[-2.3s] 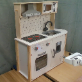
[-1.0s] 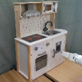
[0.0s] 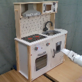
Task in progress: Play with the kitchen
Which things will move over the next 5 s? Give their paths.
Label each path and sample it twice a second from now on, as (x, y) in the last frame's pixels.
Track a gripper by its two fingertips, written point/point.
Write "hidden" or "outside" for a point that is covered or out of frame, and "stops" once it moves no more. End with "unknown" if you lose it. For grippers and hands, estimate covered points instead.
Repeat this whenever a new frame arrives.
gripper: (61, 50)/(65, 53) (60, 50)/(63, 54) (58, 50)/(61, 55) (56, 50)/(58, 56) (54, 50)/(56, 56) (53, 50)/(54, 57) (53, 51)/(53, 58) (52, 51)/(52, 57) (51, 50)/(51, 57) (50, 50)/(50, 57) (48, 51)/(49, 57)

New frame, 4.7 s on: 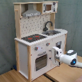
white toy oven door with window and gray handle: (41, 63) (41, 63) (41, 63) (41, 63) (41, 63) (41, 63) (41, 63) (42, 63) (42, 64) (43, 64) (44, 65)
gripper: (49, 51)/(50, 57) (48, 51)/(49, 58) (47, 51)/(48, 57) (46, 50)/(47, 56) (45, 50)/(46, 56) (44, 50)/(45, 56) (45, 53)/(45, 53) (45, 53)/(45, 53) (46, 53)/(46, 53) (47, 54)/(47, 54) (48, 54)/(48, 54)

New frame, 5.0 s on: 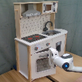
white toy oven door with window and gray handle: (44, 65) (44, 66) (45, 66) (45, 67) stops
gripper: (48, 54)/(48, 54) (48, 55)/(48, 55) (48, 56)/(48, 56) (49, 57)/(49, 57) (48, 58)/(48, 58) (47, 55)/(47, 62) (44, 56)/(44, 63) (42, 55)/(42, 62) (41, 51)/(41, 57) (41, 48)/(42, 55) (41, 47)/(43, 53)

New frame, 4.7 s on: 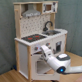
gripper: (41, 48)/(42, 55) (42, 46)/(44, 52) (43, 43)/(46, 49) (44, 40)/(48, 46) (46, 38)/(50, 44) (49, 36)/(54, 42) (51, 35)/(57, 40) (53, 34)/(59, 39) (54, 35)/(61, 39) (54, 39)/(61, 42) (54, 43)/(62, 45)

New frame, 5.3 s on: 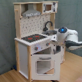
white toy oven door with window and gray handle: (46, 67) (46, 67) (46, 67) (46, 67) (46, 67) (46, 67) (46, 67) (46, 68) (46, 69) (45, 71) (45, 71)
gripper: (55, 45)/(62, 47) (56, 48)/(63, 50) (55, 50)/(63, 50) (54, 51)/(62, 51) (53, 53)/(60, 53) (54, 55)/(58, 55) (55, 56)/(55, 56) (54, 58)/(54, 58) (54, 61)/(54, 61) (52, 62)/(52, 62) (51, 63)/(51, 63)

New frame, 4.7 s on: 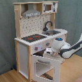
white toy oven door with window and gray handle: (45, 71) (45, 71) (45, 71) (45, 72) stops
gripper: (51, 62)/(51, 62) (51, 63)/(51, 63) (52, 64)/(52, 64) (52, 65)/(52, 65) (51, 64)/(51, 64) (48, 60)/(52, 61) (47, 56)/(54, 59) (48, 53)/(55, 55) (49, 50)/(56, 52) (51, 47)/(58, 50) (53, 45)/(60, 47)

